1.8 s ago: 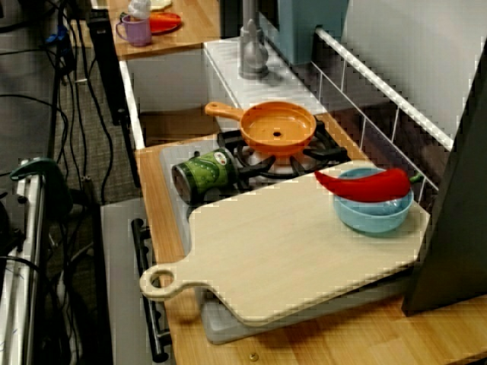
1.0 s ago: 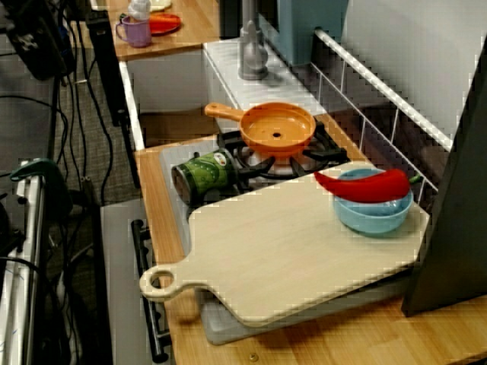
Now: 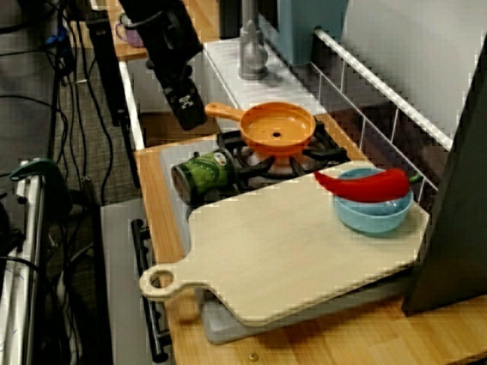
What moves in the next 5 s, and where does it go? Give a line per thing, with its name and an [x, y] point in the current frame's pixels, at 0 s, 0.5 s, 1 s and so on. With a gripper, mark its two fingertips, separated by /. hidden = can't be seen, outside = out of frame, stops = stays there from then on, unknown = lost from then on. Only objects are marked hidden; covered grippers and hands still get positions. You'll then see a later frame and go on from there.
green can: [205, 176] [205, 176] [205, 176] [205, 176] [205, 176] [205, 176] [205, 176] [205, 176] [205, 176] [206, 175] [207, 165]
black robot gripper: [195, 127]/[192, 95] [213, 125]/[209, 94] [215, 130]/[210, 99] [217, 135]/[212, 104] [214, 144]/[210, 113] [211, 154]/[207, 123] [215, 164]/[209, 133] [221, 175]/[214, 143] [226, 186]/[218, 154] [225, 183]/[217, 156] [225, 169]/[217, 146]

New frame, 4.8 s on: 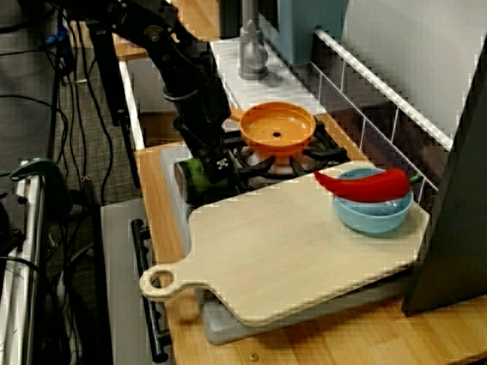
green can: [206, 175] [209, 151] [213, 145] [220, 165] [221, 169] stops
black robot gripper: [224, 181]/[217, 157] [225, 152]/[218, 130] [225, 111]/[216, 90] [222, 53]/[210, 31] [219, 38]/[208, 15] [218, 72]/[211, 44] [214, 101]/[213, 70] [203, 123]/[211, 93] [193, 145]/[210, 116] [195, 154]/[214, 122] [200, 158]/[218, 126]

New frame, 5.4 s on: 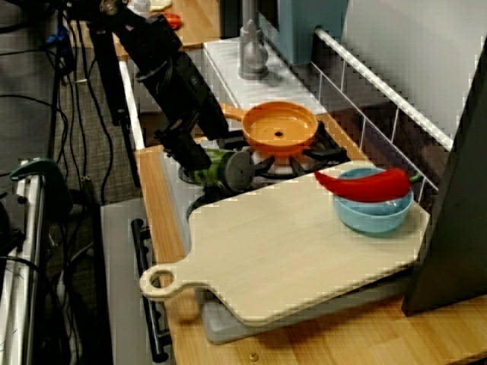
green can: [221, 169] [224, 169] [226, 169] [224, 162] [218, 132] [218, 91] [220, 62] [224, 46] [219, 40] [213, 37] [206, 33]
black robot gripper: [201, 169]/[220, 136] [210, 182]/[227, 148] [217, 189]/[232, 152] [216, 181]/[230, 146] [211, 150]/[224, 116] [210, 109]/[222, 77] [214, 77]/[222, 49] [223, 58]/[222, 34] [221, 51]/[216, 28] [216, 48]/[210, 25] [211, 43]/[203, 21]

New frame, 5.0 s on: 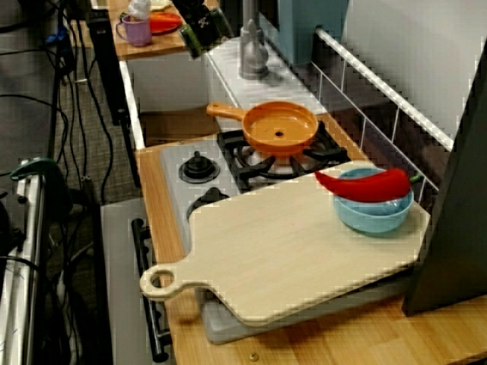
green can: [206, 33] [204, 32] [206, 36] [208, 41] [208, 42] [209, 44] [212, 46] [225, 55] [246, 68] [269, 75] [278, 84]
black robot gripper: [211, 43]/[203, 21] [210, 42]/[202, 20] [215, 45]/[205, 24] [219, 50]/[209, 29] [221, 49]/[209, 29] [225, 50]/[212, 30] [229, 50]/[216, 31] [238, 61]/[226, 41] [255, 76]/[245, 55] [279, 83]/[267, 62] [289, 92]/[277, 71]

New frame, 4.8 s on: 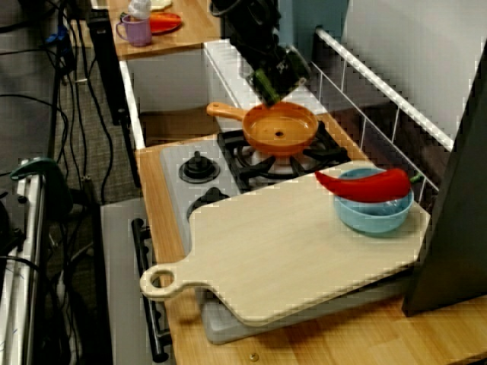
green can: [279, 76] [277, 95] [274, 109] [268, 116] [264, 118] [261, 108] [258, 96] [260, 95] [265, 108] [269, 119] [270, 119]
orange frying pan: [275, 127] [275, 127] [273, 127] [267, 127] [264, 127] [259, 129] stops
black robot gripper: [289, 84]/[277, 63] [289, 104]/[276, 82] [286, 119]/[274, 96] [280, 128]/[269, 104] [276, 130]/[265, 105] [274, 116]/[263, 94] [274, 100]/[261, 80] [277, 98]/[264, 79] [282, 116]/[268, 94] [285, 129]/[272, 106] [286, 127]/[274, 105]

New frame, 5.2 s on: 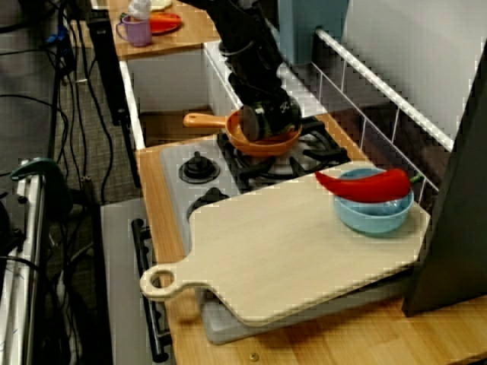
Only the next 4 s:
green can: [270, 119] [275, 105] [269, 87] [260, 82] [254, 82] [251, 84] [265, 97] [278, 116] [272, 121]
black robot gripper: [286, 126]/[275, 105] [287, 112]/[278, 90] [281, 94]/[272, 73] [275, 88]/[266, 67] [270, 88]/[261, 68] [268, 92]/[259, 69] [276, 111]/[268, 81] [280, 136]/[274, 101] [270, 142]/[266, 107]

